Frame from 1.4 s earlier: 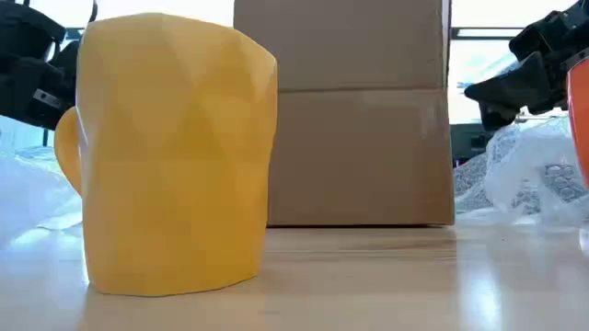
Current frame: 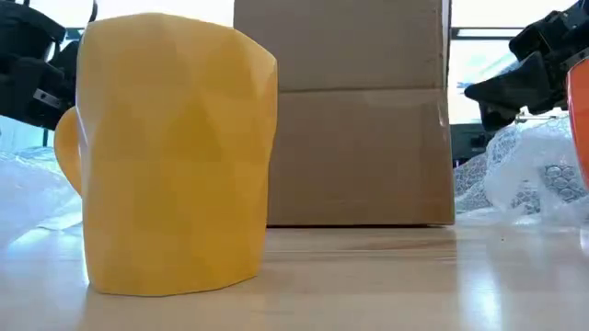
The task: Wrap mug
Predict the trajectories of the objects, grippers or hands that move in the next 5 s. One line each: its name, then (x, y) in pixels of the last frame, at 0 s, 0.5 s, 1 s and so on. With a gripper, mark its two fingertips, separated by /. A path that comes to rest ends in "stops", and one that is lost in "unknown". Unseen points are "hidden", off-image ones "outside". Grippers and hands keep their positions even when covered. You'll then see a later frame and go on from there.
left gripper: (138, 115)/(124, 124) (151, 102)/(136, 111) (165, 88)/(147, 97) (158, 90)/(146, 97) (85, 142)/(119, 124) (53, 160)/(93, 147) (68, 154)/(102, 144) (70, 157)/(98, 146) (52, 153)/(81, 150) (74, 175)/(97, 164) (97, 120)/(124, 110)

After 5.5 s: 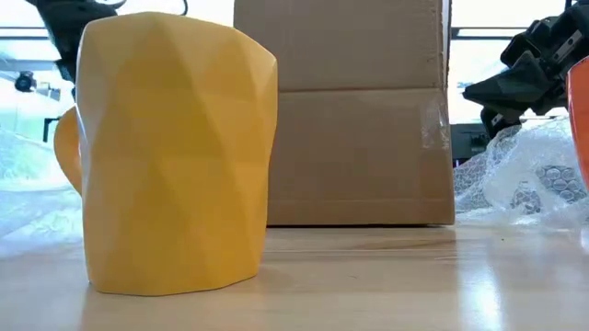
cardboard box: (342, 109) (342, 109) (342, 109) (342, 109) (342, 109) (342, 109) (342, 109) (330, 108) (322, 108) stops
clear bubble wrap sheet: (60, 193) (60, 193) (60, 193) (60, 193) (59, 191) (58, 181) (59, 173) (60, 170) (60, 170) (60, 169) (60, 165)
left gripper: (106, 133)/(133, 124) (143, 124)/(170, 120) (120, 106)/(147, 97) (0, 131)/(18, 127) (4, 130)/(21, 132) (25, 113)/(35, 111) (51, 94)/(59, 91) (64, 86)/(72, 83) (66, 85)/(74, 83) (64, 81)/(73, 78) (63, 66)/(71, 63)
right gripper: (463, 94)/(488, 136) (463, 94)/(488, 136) (463, 94)/(488, 136) (463, 94)/(488, 136) (463, 86)/(488, 131) (466, 45)/(488, 106) (441, 11)/(460, 52) outside (428, 27)/(436, 25) (355, 120)/(363, 113) (278, 91)/(289, 88)

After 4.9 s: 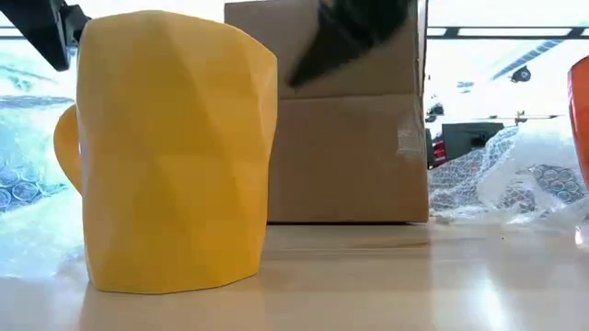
yellow faceted mug: (172, 154) (172, 154) (186, 148) (195, 148) (191, 159) (202, 157) (255, 147) (311, 143) (378, 157) (445, 171) (472, 177)
clear bubble wrap sheet: (60, 165) (60, 162) (62, 155) (67, 163) (75, 199) stops
left gripper: (60, 71)/(68, 68) (74, 49)/(82, 45) (84, 28)/(100, 25) (88, 22)/(106, 20) (79, 54)/(87, 51) (82, 58)/(91, 55) (89, 54)/(97, 51) (94, 50)/(102, 48) (94, 50)/(102, 47) (95, 49)/(102, 46) (38, 70)/(46, 63)
right gripper: (289, 85)/(296, 81) (235, 115)/(258, 115) (230, 107)/(247, 108) (223, 102)/(239, 105) (211, 70)/(231, 75) (214, 22)/(226, 28) (273, 76)/(274, 74) (332, 117)/(322, 105) (387, 106)/(370, 77) (443, 95)/(417, 50) (399, 57)/(395, 33)

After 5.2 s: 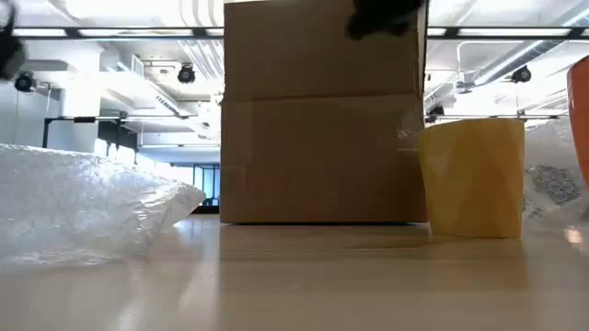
clear bubble wrap sheet: (77, 202) (76, 204) (79, 184) (118, 143) (209, 143) (259, 162) (260, 169) (252, 171) (242, 180) (258, 213) (262, 217)
left gripper: (0, 85)/(9, 74) (0, 133)/(3, 120) outside outside (166, 32)/(180, 29) (169, 26)/(180, 23) (149, 66)/(158, 62) (80, 146)/(85, 135) (0, 179)/(2, 158) outside (0, 184)/(5, 179)
right gripper: (354, 35)/(368, 29) (287, 63)/(294, 40) (219, 134)/(220, 116) (217, 128)/(219, 115) (229, 52)/(236, 44) (221, 76)/(235, 18) (244, 119)/(240, 27) (255, 112)/(251, 52) (255, 83)/(265, 74) (241, 24)/(253, 18) (110, 210)/(152, 156)

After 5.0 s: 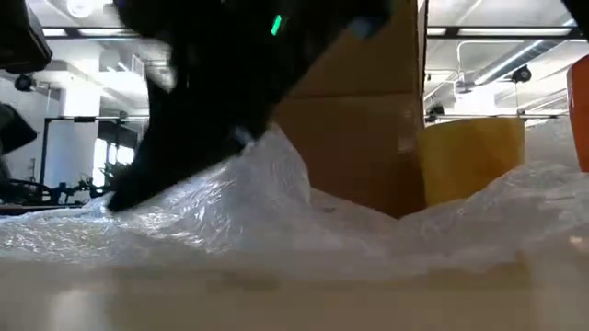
yellow faceted mug: (472, 177) (472, 177) (472, 177) (472, 177) (472, 177) (472, 177) (472, 177) (472, 177) (472, 177) (486, 175) (485, 171)
clear bubble wrap sheet: (262, 217) (281, 202) (334, 183) (302, 203) (271, 230) (322, 188) (290, 188) (274, 195) (258, 202) stops
right gripper: (110, 210)/(152, 156) (247, 158)/(253, 155) (330, 95)/(339, 91) (212, 51)/(222, 53) (107, 41)/(124, 54) (235, 179)/(248, 175) (350, 161)/(361, 156) (412, 131)/(399, 108) (474, 101)/(437, 60) (474, 100)/(436, 58) (466, 105)/(437, 69)

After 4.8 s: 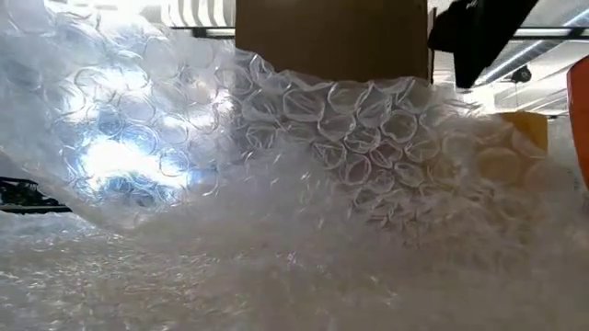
yellow faceted mug: (491, 175) (476, 165) (392, 101) (209, 62) (91, 155) (61, 162) (55, 161) stops
clear bubble wrap sheet: (258, 202) (259, 205) (261, 206) (263, 206) (266, 208) (270, 211) (271, 211) (274, 222) (279, 234) (245, 198) (174, 159)
right gripper: (462, 88)/(431, 44) (472, 131)/(446, 106) (398, 94)/(378, 86) (214, 48)/(209, 40) (98, 132)/(114, 113) (84, 86)/(62, 50) (236, 99)/(213, 73) (256, 164)/(234, 142) (234, 237)/(210, 217) (236, 148)/(224, 129) outside

